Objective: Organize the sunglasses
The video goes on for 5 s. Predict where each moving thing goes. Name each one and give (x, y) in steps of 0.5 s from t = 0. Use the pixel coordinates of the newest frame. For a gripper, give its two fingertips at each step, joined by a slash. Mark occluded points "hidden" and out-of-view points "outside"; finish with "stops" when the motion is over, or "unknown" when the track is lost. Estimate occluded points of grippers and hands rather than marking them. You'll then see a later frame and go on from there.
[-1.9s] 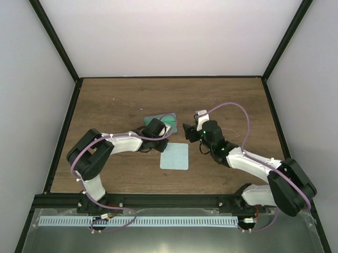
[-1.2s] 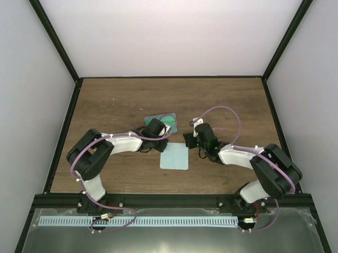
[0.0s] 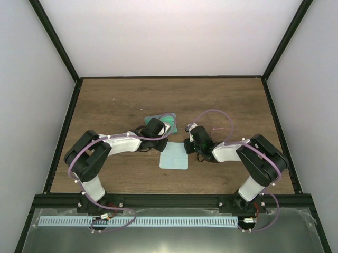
robot's left gripper: (164, 142)/(165, 142) (164, 142)/(164, 142) (164, 142)/(164, 142) (164, 142)/(164, 142) (166, 143)/(166, 143) (166, 142)/(166, 142) (166, 145)/(166, 145) (165, 146)/(165, 146) (166, 147)/(166, 148) stops
robot's right gripper: (184, 142)/(188, 140) (182, 144)/(186, 142) (184, 143)/(185, 143) (186, 143)/(186, 143) (186, 142)/(186, 142) (187, 145)/(187, 145) (186, 147)/(186, 147) (186, 149)/(186, 149) (187, 151)/(187, 151) stops

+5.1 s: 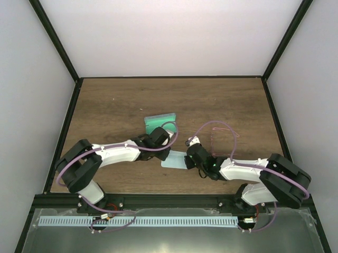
robot's left gripper: (167, 150)/(167, 150) (168, 152)/(168, 152) (167, 152)/(168, 152) (168, 153)/(168, 153) (166, 154)/(167, 154) (167, 155)/(167, 155) (165, 157)/(166, 157) (165, 157)/(167, 158) (164, 157)/(166, 159) (171, 152)/(173, 153) (174, 151)/(177, 152)
robot's right gripper: (187, 153)/(187, 153) (187, 154)/(187, 154) (186, 155)/(186, 155) (186, 156)/(186, 156) (186, 158)/(186, 158) (187, 158)/(187, 158) (187, 159)/(187, 159) (186, 160)/(188, 159) (185, 158)/(188, 157) (178, 157)/(181, 155) (176, 156)/(179, 155)

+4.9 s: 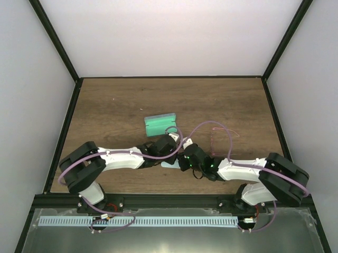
robot's right gripper: (177, 156)/(179, 154) (176, 158)/(179, 157) (176, 160)/(179, 158) (175, 162)/(177, 161) (176, 165)/(178, 164) (178, 162)/(183, 159) (175, 165)/(180, 162) (175, 165)/(180, 162) (176, 166)/(181, 163) (172, 166)/(177, 163) (175, 160)/(181, 157)

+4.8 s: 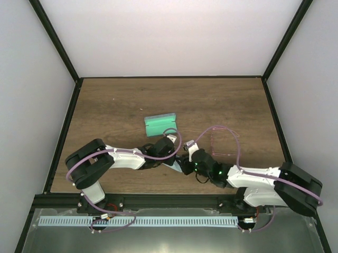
robot's left gripper: (173, 154)/(176, 155) (172, 154)/(175, 155) (172, 154)/(175, 155) (172, 154)/(175, 155) (172, 154)/(175, 155) (171, 154)/(174, 155) (167, 153)/(173, 155) (159, 154)/(167, 157) (157, 156)/(165, 159) (156, 155)/(164, 157) (155, 154)/(162, 155)
robot's right gripper: (176, 159)/(182, 156) (172, 166)/(177, 162) (169, 167)/(175, 163) (172, 164)/(178, 160) (170, 168)/(177, 163) (169, 167)/(176, 162) (174, 161)/(181, 156) (179, 163)/(187, 160) (180, 162)/(184, 160) (182, 159)/(186, 158) (179, 149)/(185, 148)

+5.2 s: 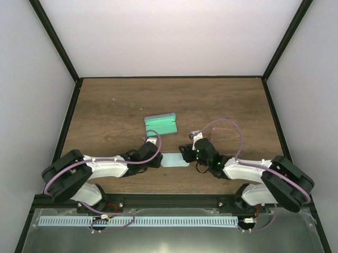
robot's left gripper: (156, 156)/(163, 157) (158, 159)/(165, 160) (163, 159)/(167, 159) stops
robot's right gripper: (179, 148)/(186, 146) (183, 148)/(190, 147) (183, 148)/(191, 147) (183, 149)/(191, 147) (183, 149)/(191, 147) (183, 149)/(191, 147) (182, 150)/(190, 148) (182, 155)/(191, 153) (183, 157)/(188, 156) (182, 159)/(187, 158) (184, 160)/(187, 159)

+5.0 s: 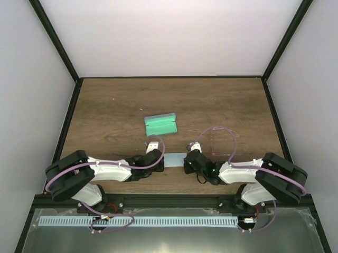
light blue cleaning cloth: (175, 160) (175, 160) (175, 160) (174, 159) (173, 156) (171, 152) (168, 144) (165, 136) (162, 130) stops
robot's left gripper: (162, 159)/(162, 159) (162, 159)/(162, 159) (162, 160)/(162, 160) (161, 158)/(161, 158) (161, 155)/(161, 155) (161, 149)/(161, 149) (157, 143)/(157, 143) (156, 134)/(156, 134) (154, 128)/(154, 128) stops
robot's right gripper: (184, 160)/(187, 159) (183, 159)/(186, 159) (184, 159)/(185, 159) (184, 158)/(184, 158) (182, 154)/(182, 154) (178, 149)/(178, 149) (176, 140)/(176, 140) (172, 130)/(172, 130) (169, 124)/(169, 124) stops

